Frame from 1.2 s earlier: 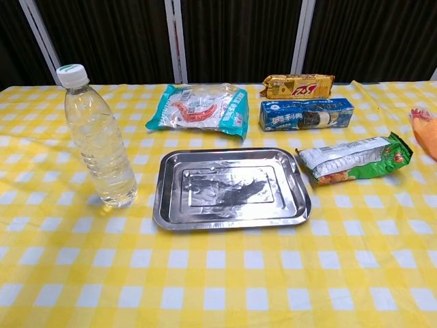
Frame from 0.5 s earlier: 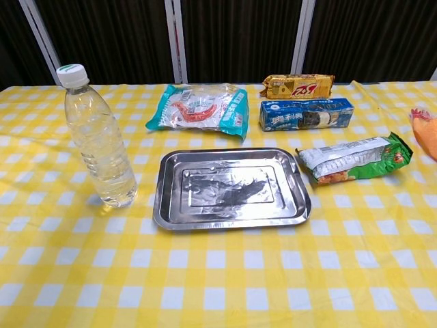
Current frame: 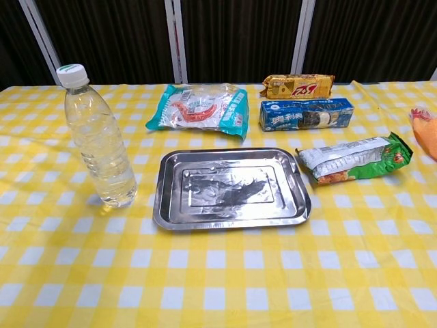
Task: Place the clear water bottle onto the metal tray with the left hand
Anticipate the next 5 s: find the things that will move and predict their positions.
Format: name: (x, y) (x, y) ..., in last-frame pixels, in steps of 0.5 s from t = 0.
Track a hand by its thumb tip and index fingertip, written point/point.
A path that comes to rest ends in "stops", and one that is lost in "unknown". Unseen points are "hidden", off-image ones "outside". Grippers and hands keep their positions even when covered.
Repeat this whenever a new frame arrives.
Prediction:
clear water bottle: (100, 142) (100, 142) (107, 142) (111, 128) (160, 107) (155, 72) (136, 82) (92, 102) (178, 87) (138, 68) (90, 64)
left robot hand: outside (75, 163)/(87, 115) (126, 167)/(132, 131) (130, 146)/(133, 124) (180, 122)/(184, 104) (180, 92)/(187, 71) (158, 103)/(166, 83) (113, 120)/(120, 102) (199, 106)/(204, 85) (163, 84)/(169, 64) (114, 79)/(122, 60)

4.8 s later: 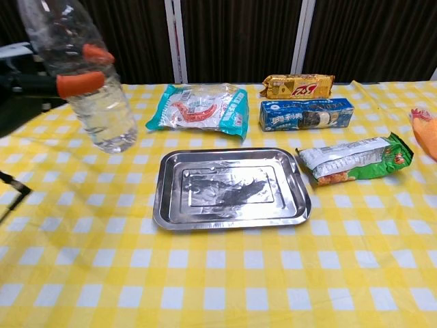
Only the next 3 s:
clear water bottle: (79, 64) (105, 64) (155, 102) (195, 124) (207, 136) stops
left robot hand: (104, 79)/(113, 59) (129, 79)/(135, 61) (176, 117)/(178, 99) (214, 137)/(213, 119) (225, 157)/(221, 129) (216, 158)/(204, 101) outside

